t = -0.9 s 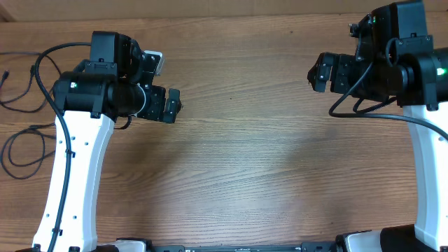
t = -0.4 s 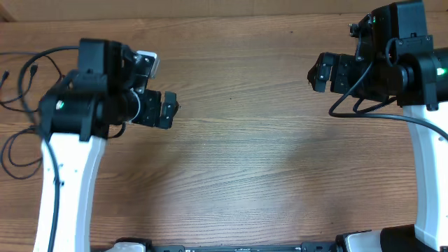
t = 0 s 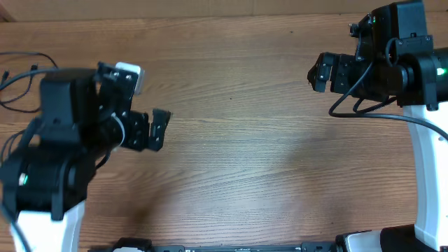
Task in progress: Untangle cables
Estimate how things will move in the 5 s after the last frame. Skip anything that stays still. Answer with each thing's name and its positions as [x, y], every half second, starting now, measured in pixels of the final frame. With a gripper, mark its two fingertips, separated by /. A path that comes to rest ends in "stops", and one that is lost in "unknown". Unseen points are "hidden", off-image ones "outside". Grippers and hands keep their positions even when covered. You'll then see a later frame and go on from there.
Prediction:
robot's left gripper: [125, 103]/[168, 116] [107, 127]/[157, 143] [136, 116]/[179, 138] [141, 134]/[182, 152] [129, 145]/[167, 149] [126, 146]/[163, 148] stops
robot's right gripper: [311, 77]/[352, 84] [311, 77]/[352, 84] [311, 77]/[352, 84] [311, 77]/[352, 84] [311, 77]/[352, 84] [311, 77]/[352, 84] [311, 77]/[352, 84] [311, 77]/[352, 84] [314, 72]/[356, 80] [347, 39]/[396, 42] [330, 72]/[371, 65]

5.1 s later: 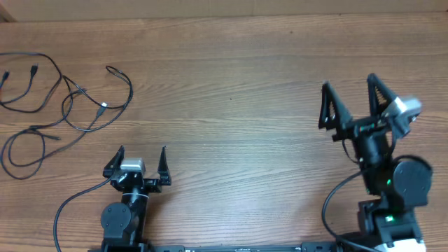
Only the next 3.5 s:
robot's right gripper: [328, 86]/[368, 77] [326, 127]/[362, 120] [318, 137]/[351, 136] [317, 143]/[353, 139] stops

